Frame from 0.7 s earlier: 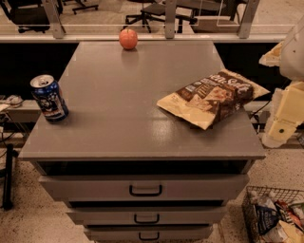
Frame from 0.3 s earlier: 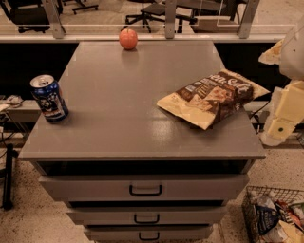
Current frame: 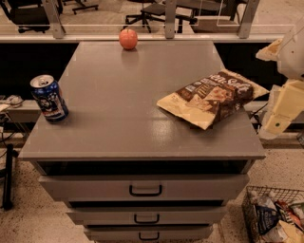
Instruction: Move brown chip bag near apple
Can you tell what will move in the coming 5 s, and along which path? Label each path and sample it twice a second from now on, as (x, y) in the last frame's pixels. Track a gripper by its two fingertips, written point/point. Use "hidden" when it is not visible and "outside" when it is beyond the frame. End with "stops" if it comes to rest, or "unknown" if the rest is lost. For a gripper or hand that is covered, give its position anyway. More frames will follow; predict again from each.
brown chip bag: (212, 98) (212, 98) (212, 98) (212, 97) (211, 95) (225, 72) (234, 55) (227, 47) (213, 32) (197, 18) (190, 18)
robot gripper: (265, 136)/(257, 56) (257, 128)/(249, 57) (245, 124)/(237, 64) (230, 119)/(224, 73) (216, 110)/(217, 79) (230, 75)/(229, 57) (239, 53)/(237, 38) (232, 46)/(230, 32) (221, 29)/(219, 18) (208, 13)/(206, 4) (198, 15)/(198, 6)

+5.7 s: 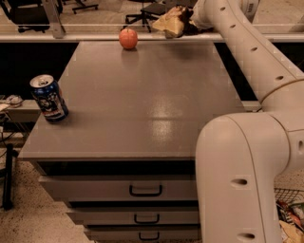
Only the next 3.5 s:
brown chip bag: (183, 22) (178, 30) (173, 37) (172, 40) stops
robot gripper: (189, 22)/(189, 13) (182, 31)/(183, 21) (176, 39)/(177, 28) (171, 44)/(174, 32) (166, 53)/(177, 25) (170, 56)/(188, 16) (191, 44)/(206, 12) (212, 32)/(225, 8)

